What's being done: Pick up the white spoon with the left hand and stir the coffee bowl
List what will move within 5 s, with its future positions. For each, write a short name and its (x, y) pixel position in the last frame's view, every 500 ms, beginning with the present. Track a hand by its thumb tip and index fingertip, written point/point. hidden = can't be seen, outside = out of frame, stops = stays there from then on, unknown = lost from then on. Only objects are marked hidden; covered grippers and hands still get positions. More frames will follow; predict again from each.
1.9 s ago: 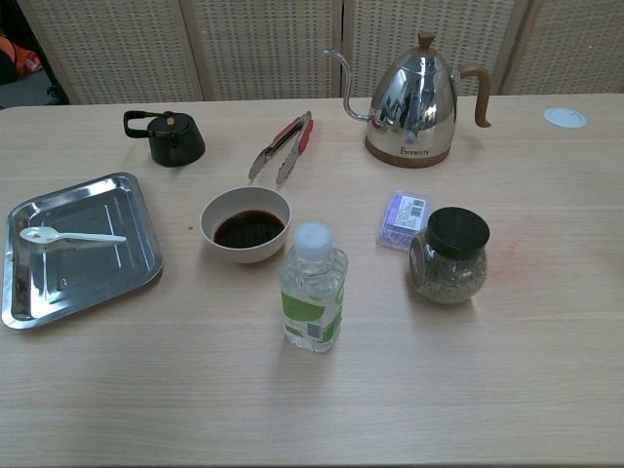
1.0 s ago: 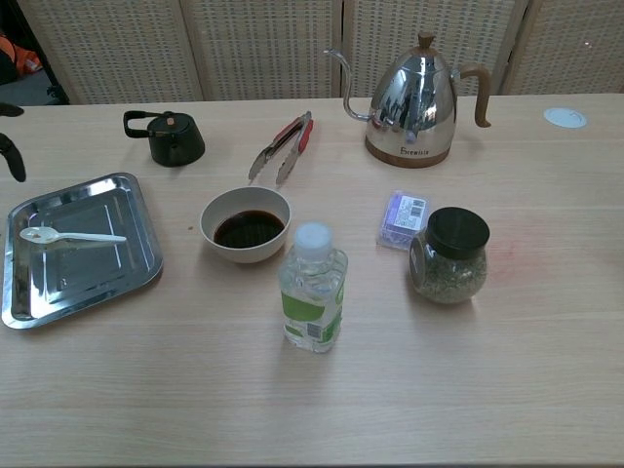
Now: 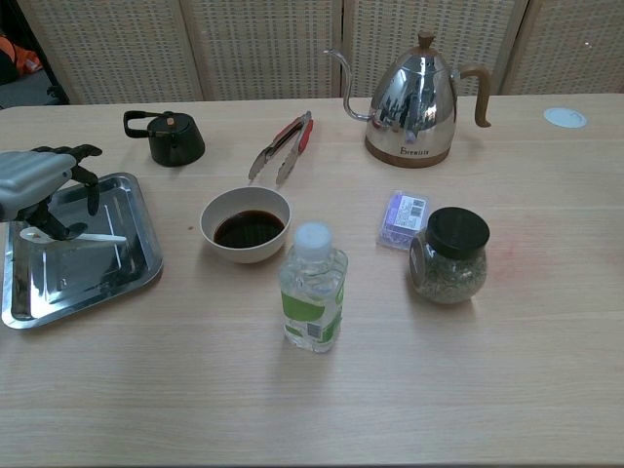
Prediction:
white plastic spoon: (68, 236) (68, 236) (68, 236) (68, 236) (70, 235) (71, 222) (75, 206) (100, 180) (176, 167) (247, 182) (265, 200)
left robot hand: (85, 227)/(93, 214) (100, 236)/(107, 222) (113, 239)/(119, 227) (119, 241)/(124, 230) (120, 243)/(124, 231) (114, 239)/(119, 228) (113, 222)/(118, 212) (121, 172)/(124, 163) (172, 141)/(174, 129) (244, 151)/(247, 139) (266, 170)/(269, 160)

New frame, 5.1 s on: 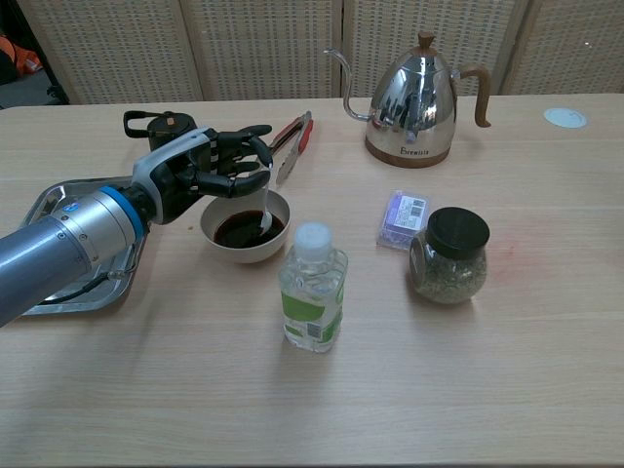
white plastic spoon: (266, 204) (270, 204) (280, 208) (284, 211) (262, 212) (267, 208) (288, 212) (273, 213) (264, 204) (289, 210) (281, 215)
left robot hand: (268, 175)/(270, 165) (272, 175)/(274, 165) (289, 183)/(291, 173) (292, 191)/(294, 181) (266, 187)/(268, 177) (277, 183)/(279, 174) (303, 192)/(305, 182) (282, 190)/(283, 180) (272, 176)/(273, 166) (299, 187)/(300, 177) (286, 191)/(287, 181)

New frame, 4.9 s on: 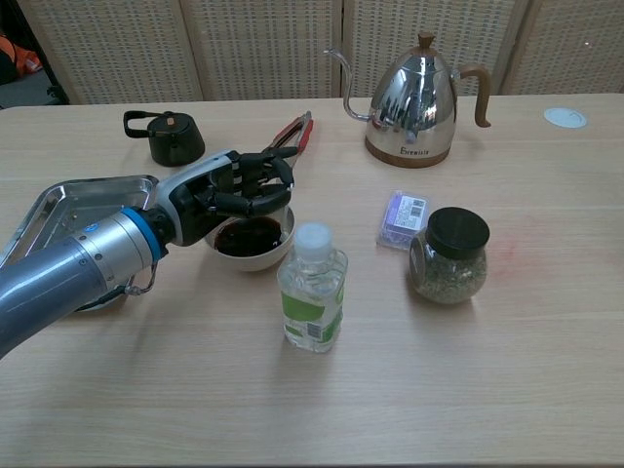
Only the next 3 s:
white plastic spoon: (285, 217) (267, 205) (293, 213) (279, 220) (268, 209) (266, 229) (266, 236)
left robot hand: (290, 195)/(291, 185) (271, 174)/(272, 164) (312, 189)/(314, 180) (287, 194)/(289, 184) (276, 180)/(277, 170) (279, 190)/(294, 154) (234, 175)/(251, 103)

